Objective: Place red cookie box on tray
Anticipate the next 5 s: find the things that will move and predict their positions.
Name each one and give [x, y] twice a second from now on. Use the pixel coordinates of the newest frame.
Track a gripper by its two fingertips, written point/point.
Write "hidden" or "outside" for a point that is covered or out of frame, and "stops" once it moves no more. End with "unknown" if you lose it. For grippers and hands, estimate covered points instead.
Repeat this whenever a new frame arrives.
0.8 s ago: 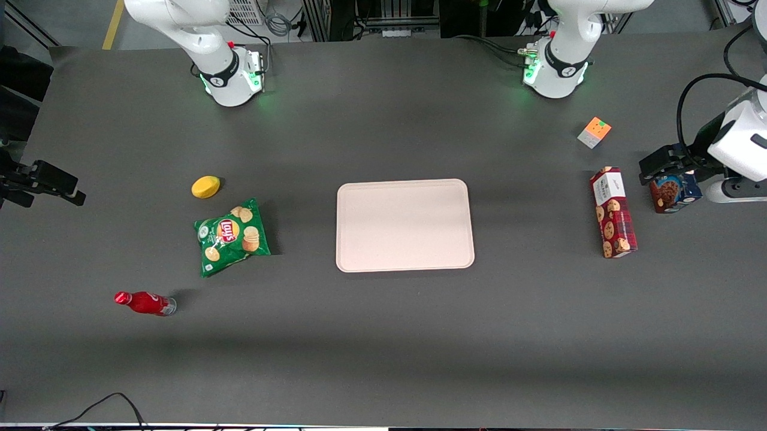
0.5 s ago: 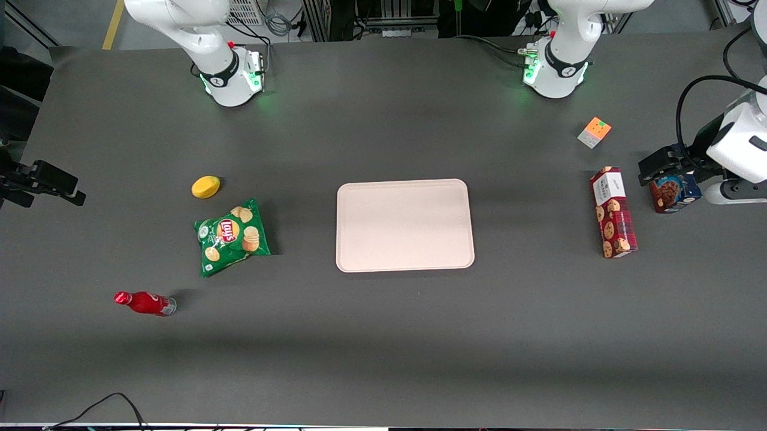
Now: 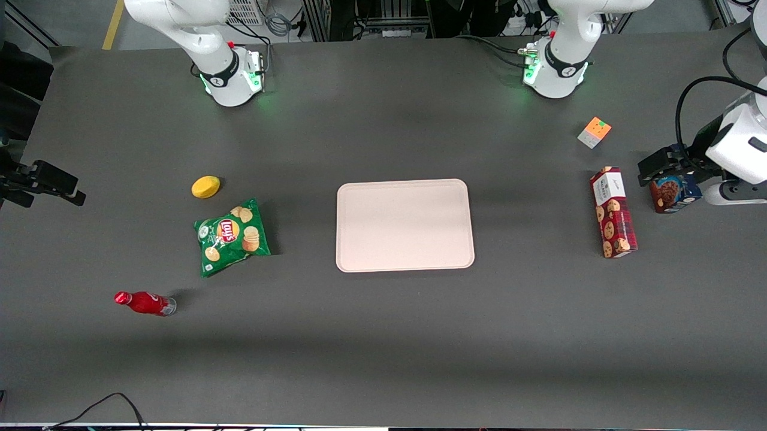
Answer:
red cookie box: [612, 212] [612, 212] [612, 212] [612, 212] [612, 212] [612, 212] [612, 212] [612, 212] [626, 208] [648, 201] [670, 194]
gripper: [641, 182]/[692, 179] [641, 182]/[692, 179] [647, 183]/[698, 181] [657, 203]/[703, 203] [625, 218]/[664, 219] [617, 225]/[654, 229] [610, 224]/[644, 226] [599, 214]/[631, 215] [602, 215]/[621, 216] [610, 221]/[618, 221] [657, 205]/[667, 205]

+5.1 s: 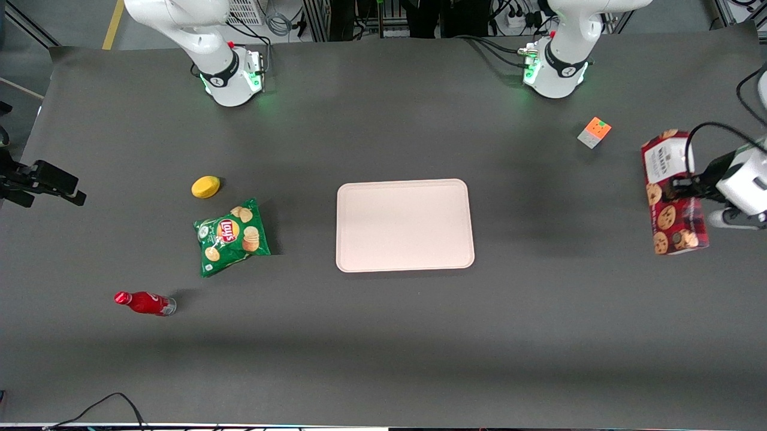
red cookie box: [674, 193] [673, 185] [565, 179] [482, 181] [454, 193] [446, 206] [440, 217] stops
gripper: [664, 198]/[675, 198] [661, 193]/[673, 193] [556, 187]/[568, 184] [461, 184]/[471, 181] [444, 205]/[453, 203] [436, 216]/[445, 214] [434, 222]/[443, 221] [431, 225]/[443, 223] [422, 225]/[453, 221] [425, 230]/[458, 225] [450, 200]/[494, 198]

